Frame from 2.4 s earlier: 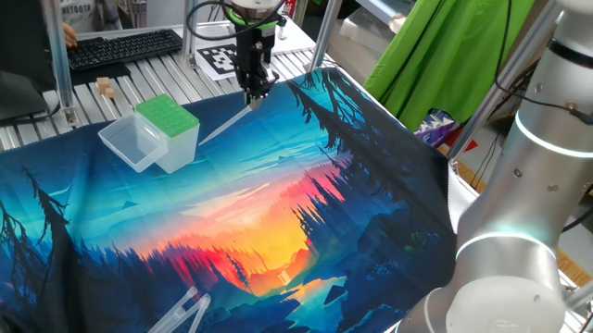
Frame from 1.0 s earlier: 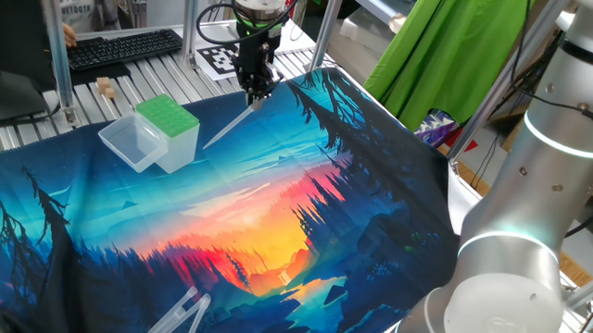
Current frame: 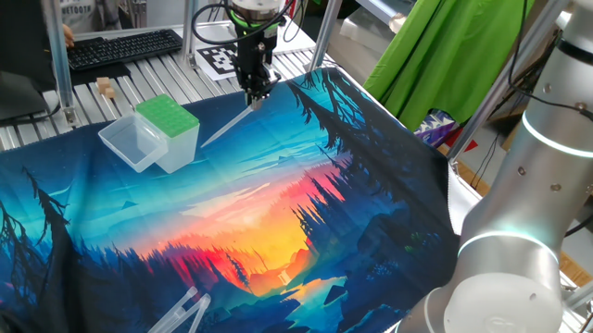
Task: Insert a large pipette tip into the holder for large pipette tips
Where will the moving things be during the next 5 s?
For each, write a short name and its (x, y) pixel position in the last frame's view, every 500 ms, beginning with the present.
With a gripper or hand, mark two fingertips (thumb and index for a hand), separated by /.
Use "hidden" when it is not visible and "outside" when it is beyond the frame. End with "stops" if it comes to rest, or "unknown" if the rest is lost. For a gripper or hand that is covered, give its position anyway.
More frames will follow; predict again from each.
large clear pipette tip: (231, 125) (229, 120) (228, 115) (225, 104) (222, 96) (218, 91) (215, 88) (213, 86) stops
gripper: (250, 105)/(253, 108) (251, 102)/(254, 104) (247, 97)/(250, 99) (244, 86)/(247, 88) (240, 78)/(243, 80) (235, 72)/(237, 74) (234, 68)/(236, 70) (229, 65)/(231, 67) stops

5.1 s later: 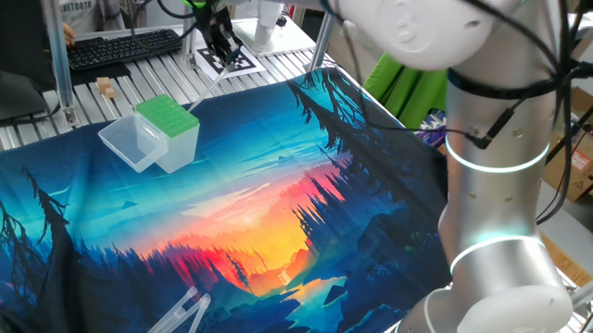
large clear pipette tip: (209, 87) (208, 87) (208, 87) (208, 88) hidden hidden hidden (204, 91) (203, 91) (200, 96) (199, 99)
gripper: (226, 65)/(229, 67) (224, 65)/(226, 67) (221, 65)/(224, 67) (222, 64)/(225, 66) (220, 63)/(223, 65) (217, 64)/(220, 67) (215, 65)/(218, 68) (215, 66)/(218, 68) (212, 66)/(215, 69) (210, 71)/(213, 73) (209, 71)/(212, 74)

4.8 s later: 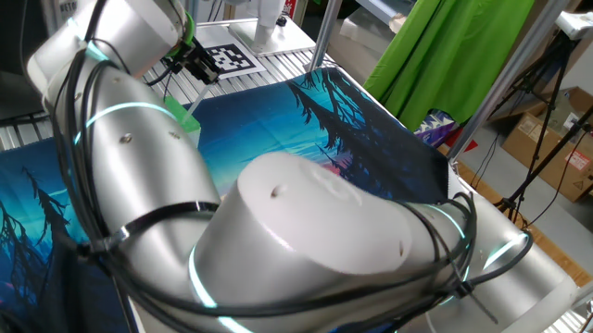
large clear pipette tip: (199, 98) (198, 100) (198, 102) (193, 114) (184, 138) hidden (185, 140) stops
human hand: outside outside outside outside outside outside (71, 32)/(69, 39) outside (72, 15)/(70, 24) (78, 13)/(78, 23) (84, 14)/(87, 24)
gripper: (209, 71)/(212, 74) (209, 72)/(212, 74) (209, 72)/(211, 75) (208, 72)/(212, 75) (207, 71)/(213, 76) (209, 72)/(215, 76) (208, 75)/(215, 79) (211, 84)/(211, 84) (204, 85)/(204, 85) (211, 89)/(211, 89) (214, 89)/(214, 89)

